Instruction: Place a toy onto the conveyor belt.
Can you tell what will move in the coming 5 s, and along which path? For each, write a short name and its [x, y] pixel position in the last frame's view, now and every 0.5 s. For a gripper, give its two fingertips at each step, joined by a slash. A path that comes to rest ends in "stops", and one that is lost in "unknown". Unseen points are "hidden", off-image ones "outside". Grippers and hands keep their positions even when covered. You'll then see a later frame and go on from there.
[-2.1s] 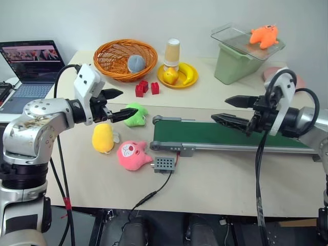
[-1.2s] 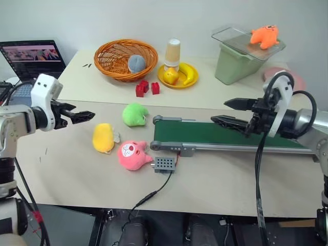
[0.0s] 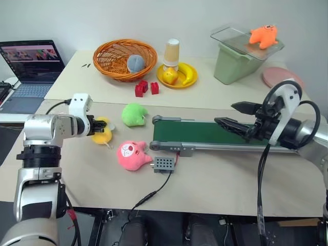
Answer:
yellow plush toy: [102, 131] [112, 65] [156, 73] [171, 88] [173, 95] [175, 99] [177, 102] [181, 103] [181, 104] [181, 104] [202, 98]
left gripper: [103, 129]/[107, 124] [110, 59]/[114, 54] [154, 65]/[159, 60] [168, 80]/[173, 75] [172, 89]/[176, 84] [173, 92]/[177, 87] [176, 95]/[180, 90] [179, 97]/[183, 92] [178, 97]/[183, 91] [173, 97]/[183, 88] [129, 67]/[139, 60]
right gripper: [231, 106]/[214, 119] [229, 104]/[212, 118] [211, 113]/[196, 121] [203, 106]/[186, 109] [198, 111]/[182, 114] [196, 114]/[180, 118] [193, 116]/[177, 121] [191, 114]/[175, 118] [187, 114]/[179, 116] [187, 112]/[179, 114] [211, 107]/[206, 110]

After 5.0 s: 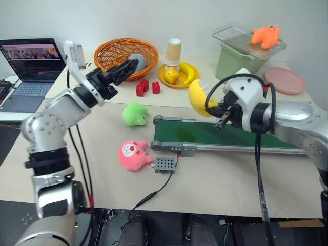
yellow plush toy: [202, 98] [195, 108] [190, 118] [193, 122] [220, 128] [252, 132] [284, 137] [309, 140] hidden hidden hidden
pink plush toy: [134, 155] [134, 155] [134, 155] [134, 155] [134, 155] [134, 155] [134, 155] [134, 155] [134, 155] [136, 155] [137, 148]
left gripper: [129, 67]/[139, 60] [138, 95]/[147, 105] [146, 108]/[151, 127] [150, 110]/[155, 130] [150, 110]/[154, 131] [137, 111]/[144, 130] [124, 113]/[133, 130] [121, 126]/[129, 143] [133, 142]/[135, 163] [137, 144]/[138, 163] [134, 140]/[136, 149]
right gripper: [211, 107]/[206, 110] [207, 114]/[204, 118] [202, 120]/[200, 127] [199, 118]/[196, 137] [206, 117]/[202, 141] [213, 113]/[206, 133] [220, 109]/[209, 126] [226, 108]/[212, 122] [224, 111]/[211, 126] [215, 127]/[207, 146] [215, 125]/[207, 145]

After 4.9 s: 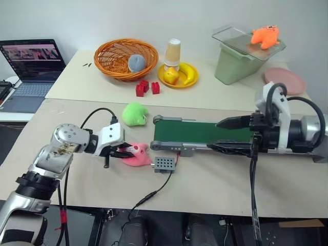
pink plush toy: [135, 154] [144, 124] [165, 114] [180, 116] [195, 122] [209, 126] hidden hidden hidden hidden hidden
green plush toy: [135, 115] [135, 115] [135, 115] [135, 115] [135, 115] [135, 115] [136, 115] [137, 114] [146, 109] [159, 103] [179, 104]
left gripper: [133, 147]/[135, 155] [140, 113]/[143, 124] [162, 103]/[165, 113] [171, 101]/[174, 114] [175, 99]/[178, 118] [172, 88]/[176, 108] [154, 99]/[160, 108] [139, 110]/[147, 110] [151, 106]/[156, 106] [162, 99]/[166, 98] [181, 100]/[186, 97]
right gripper: [215, 125]/[207, 145] [215, 127]/[208, 147] [216, 129]/[208, 148] [217, 129]/[209, 148] [217, 128]/[209, 147] [218, 126]/[209, 146] [215, 123]/[206, 143] [213, 121]/[204, 141] [215, 121]/[205, 141] [217, 121]/[205, 140] [213, 117]/[198, 130]

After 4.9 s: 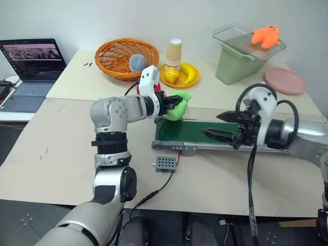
green plush toy: [177, 106] [186, 102] [184, 106] [181, 107] [181, 107] [182, 107] [195, 109] [197, 104] [189, 105] [182, 118] [186, 121]
left gripper: [179, 101]/[183, 98] [187, 97]/[191, 94] [186, 100]/[190, 97] [183, 102]/[188, 99] [183, 101]/[188, 98] [180, 99]/[193, 94] [162, 64]/[173, 62] [154, 97]/[166, 104] [149, 112]/[161, 124] [146, 119]/[158, 132] [138, 116]/[148, 133]
right gripper: [216, 117]/[201, 131] [203, 116]/[186, 127] [197, 114]/[179, 124] [193, 108]/[175, 118] [189, 111]/[182, 113] [189, 109]/[183, 111] [203, 109]/[198, 112] [206, 106]/[204, 109] [201, 107]/[200, 111] [192, 120]/[192, 124] [194, 125]/[193, 129]

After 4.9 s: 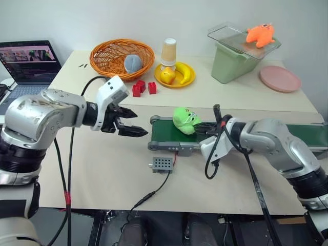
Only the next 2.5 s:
green plush toy: [186, 120] [185, 122] [203, 124] [230, 126] [266, 129] [289, 132]
left gripper: [138, 116]/[149, 133] [137, 115]/[147, 132] [137, 116]/[147, 133] [140, 111]/[149, 129] [144, 98]/[154, 118] [146, 89]/[159, 109]
right gripper: [194, 125]/[193, 129] [194, 126]/[194, 129] [196, 121]/[198, 138] [201, 104]/[199, 130] [213, 89]/[199, 111] [220, 97]/[206, 112]

